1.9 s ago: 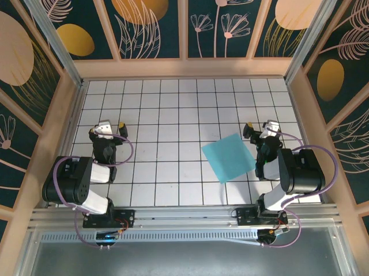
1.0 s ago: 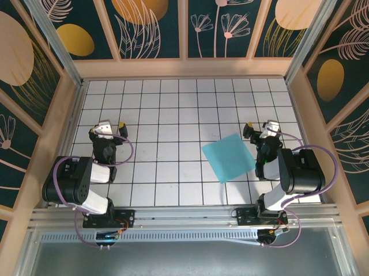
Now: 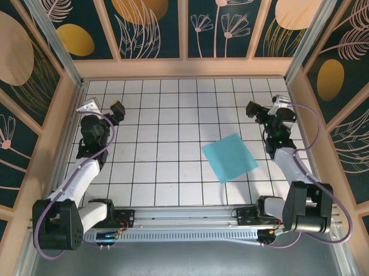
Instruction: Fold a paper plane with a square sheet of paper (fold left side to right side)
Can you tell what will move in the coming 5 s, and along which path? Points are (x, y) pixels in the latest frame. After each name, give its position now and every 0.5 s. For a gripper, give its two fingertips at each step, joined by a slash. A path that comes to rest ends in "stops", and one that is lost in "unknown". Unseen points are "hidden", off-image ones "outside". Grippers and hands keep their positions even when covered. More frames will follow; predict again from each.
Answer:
light blue square paper: (229, 158) (229, 158) (229, 158) (229, 158) (217, 155) (194, 151) (184, 149) stops
robot's left gripper: (97, 109)/(116, 102) (130, 138)/(142, 130) (145, 143)/(156, 135) (147, 143)/(159, 135) (148, 140)/(159, 132) (148, 138)/(159, 130) (147, 138)/(159, 131) (154, 142)/(163, 137) (166, 151)/(170, 149) (165, 154)/(168, 152) (165, 154)/(168, 153)
robot's right gripper: (252, 103)/(270, 108) (231, 127)/(246, 133) (223, 142)/(236, 148) (215, 152)/(227, 158) (204, 153)/(216, 160) (179, 143)/(189, 153) (169, 138)/(177, 150) (175, 126)/(188, 134) (185, 131)/(203, 132) (184, 131)/(202, 130) (183, 135)/(199, 133)

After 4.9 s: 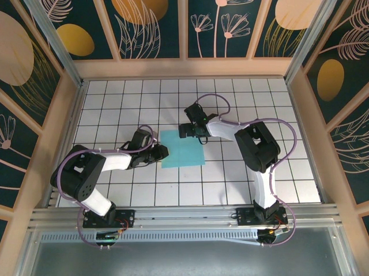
light blue square paper: (182, 148) (183, 149) (182, 151) (182, 153) (199, 139) (209, 130) (198, 132) (188, 133) (187, 131) (190, 138) (183, 148)
robot's left gripper: (165, 154)/(168, 153) (165, 154)/(168, 153) (165, 154)/(168, 153) (162, 150)/(168, 148) (146, 138)/(157, 133) (157, 128)/(164, 129) (165, 123)/(169, 130) (174, 125)/(176, 131) (175, 126)/(175, 126) (176, 135)/(176, 135) (171, 144)/(171, 144)
robot's right gripper: (184, 133)/(200, 132) (180, 139)/(195, 137) (181, 144)/(192, 142) (182, 148)/(188, 148) (197, 134)/(201, 135) (205, 121)/(207, 121) (195, 128)/(195, 126) (186, 129)/(186, 127) (192, 124)/(194, 121) (206, 121)/(213, 121) (202, 144)/(202, 144)

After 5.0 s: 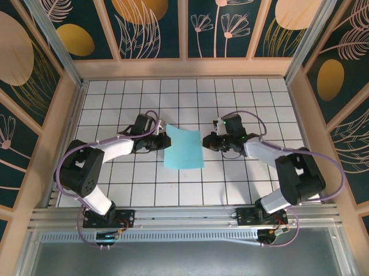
robot's left gripper: (171, 144)/(171, 144) (170, 144)/(170, 144) (172, 143)/(173, 143) (179, 141)/(184, 139) (184, 143)/(190, 141) (188, 144)/(188, 144) (187, 143)/(187, 143) (187, 143)/(187, 143) (187, 143)/(187, 143) (187, 143)/(187, 143) (181, 139)/(187, 138)
robot's right gripper: (202, 144)/(202, 144) (198, 148)/(198, 148) (199, 150)/(199, 150) (198, 150)/(198, 150) (197, 150)/(198, 150) (197, 150)/(197, 150) (200, 147)/(201, 147) (197, 142)/(207, 145) (192, 146)/(199, 150) (189, 146)/(193, 148) (191, 148)/(191, 148)

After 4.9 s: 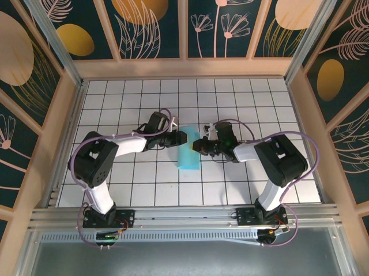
robot's left gripper: (183, 141)/(187, 140) (174, 140)/(181, 139) (175, 147)/(182, 145) (176, 147)/(182, 146) (176, 148)/(182, 147) stops
robot's right gripper: (191, 148)/(191, 148) (192, 149)/(192, 149) (192, 149)/(192, 149) (193, 151)/(195, 152) (204, 143)/(211, 146) (212, 144)/(219, 146) stops

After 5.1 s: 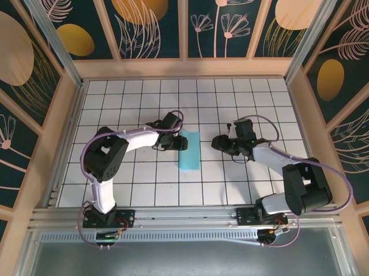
robot's left gripper: (176, 148)/(185, 148) (176, 148)/(185, 148) (176, 148)/(185, 148) (176, 148)/(185, 148) (175, 146)/(186, 146) (180, 138)/(183, 138) (185, 147)/(185, 147) (181, 150)/(181, 150) (173, 147)/(173, 147) (186, 149)/(186, 149) (185, 151)/(185, 151)
robot's right gripper: (212, 144)/(219, 147) (212, 145)/(219, 147) (200, 153)/(200, 153) (195, 152)/(195, 153) stops

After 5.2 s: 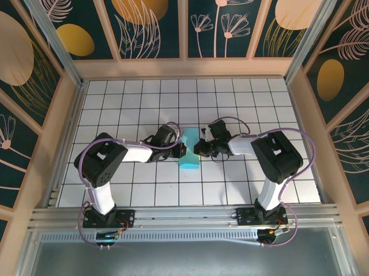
robot's left gripper: (185, 151)/(185, 151) (185, 150)/(185, 150) (186, 150)/(186, 150) (186, 150)/(186, 150) (184, 154)/(184, 154) (178, 160)/(178, 160) (183, 150)/(183, 150) (184, 159)/(184, 159) (182, 165)/(182, 165) (180, 169)/(180, 169) (179, 155)/(179, 155)
robot's right gripper: (195, 152)/(195, 152) (197, 149)/(197, 149) (192, 142)/(192, 142) (190, 144)/(190, 144) stops

